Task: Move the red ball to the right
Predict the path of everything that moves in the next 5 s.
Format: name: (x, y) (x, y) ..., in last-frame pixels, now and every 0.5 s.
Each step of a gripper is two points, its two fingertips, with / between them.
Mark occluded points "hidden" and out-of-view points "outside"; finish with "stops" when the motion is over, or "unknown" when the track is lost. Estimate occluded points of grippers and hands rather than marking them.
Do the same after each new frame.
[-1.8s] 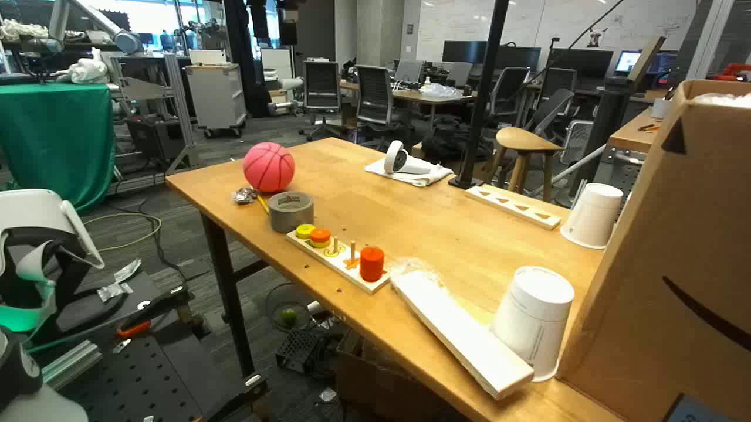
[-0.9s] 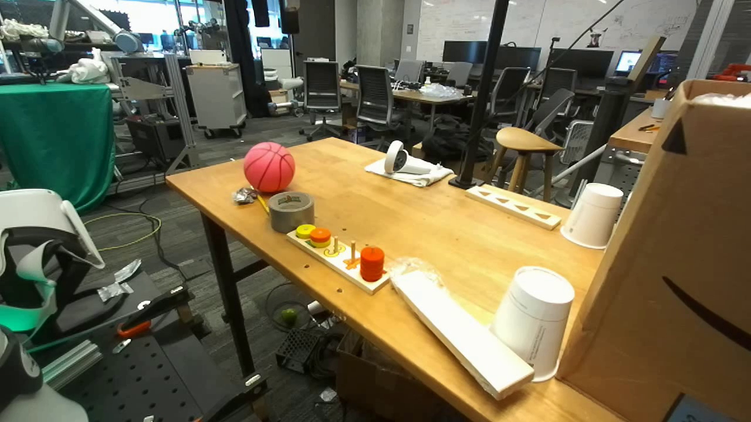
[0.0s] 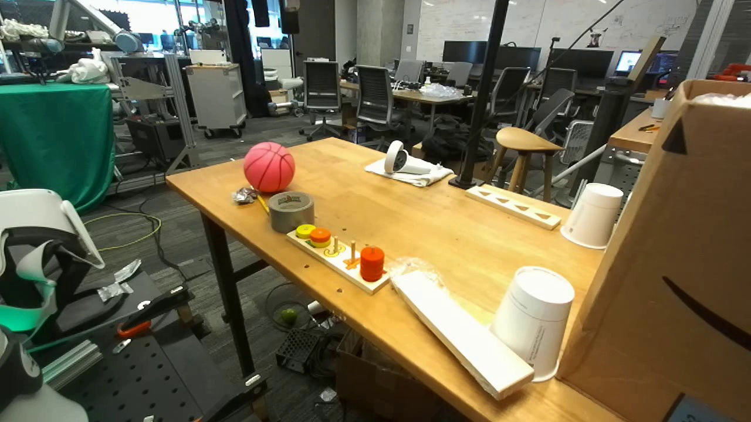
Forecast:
gripper: (292, 33)/(265, 28) (292, 33)/(265, 28) (292, 33)/(265, 28) (292, 33)/(265, 28) (292, 33)/(265, 28) (292, 33)/(265, 28) (292, 33)/(265, 28) (289, 40)/(261, 36) (253, 73)/(224, 70) (217, 99)/(184, 89) (204, 117)/(167, 103)

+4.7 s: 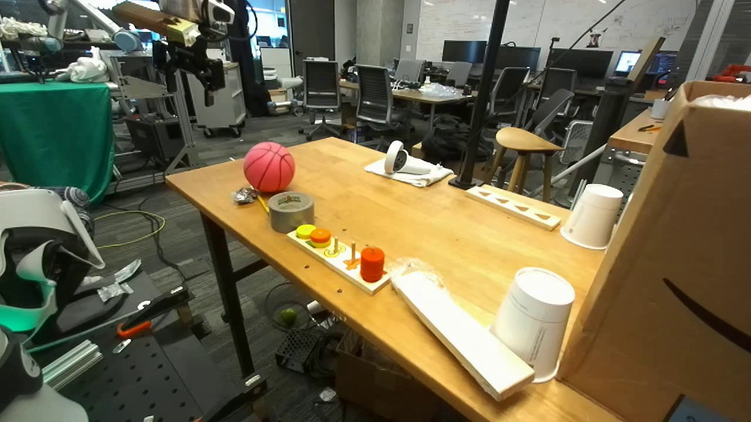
red ball: (269, 168) (269, 168) (269, 168) (297, 171) (328, 179) (356, 197) (393, 221) (412, 225) (394, 201) (379, 187) (378, 186)
gripper: (209, 104)/(175, 92) (207, 126)/(170, 111) (222, 150)/(188, 132) (266, 162)/(236, 144) (330, 108)/(293, 100) (262, 88)/(222, 84) (250, 121)/(211, 115) (265, 139)/(229, 132) (283, 140)/(249, 132) (299, 124)/(264, 120) (323, 97)/(288, 99)

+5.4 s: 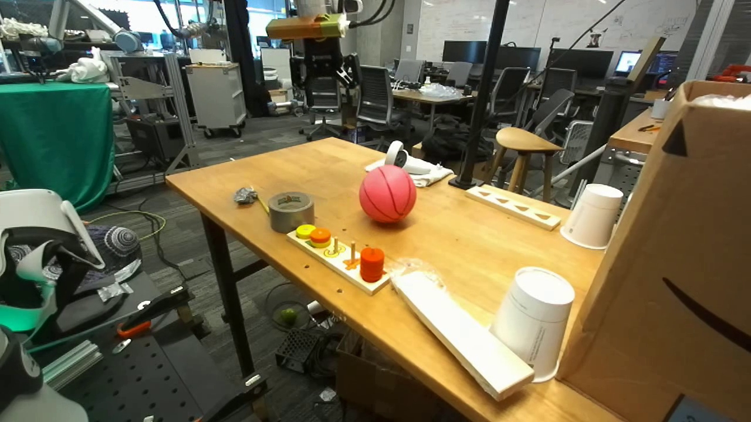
red ball: (387, 195) (406, 214) (402, 221) (375, 208) (362, 202) (370, 200) (394, 200) (393, 209) (413, 223) (469, 240) (519, 245)
gripper: (349, 105)/(313, 106) (384, 127)/(346, 127) (386, 148)/(347, 143) (384, 173)/(346, 164) (363, 167)/(325, 158) (329, 149)/(290, 143) (334, 180)/(296, 170) (329, 189)/(293, 175) (351, 218)/(314, 202) (478, 188)/(419, 192) (453, 141)/(401, 154)

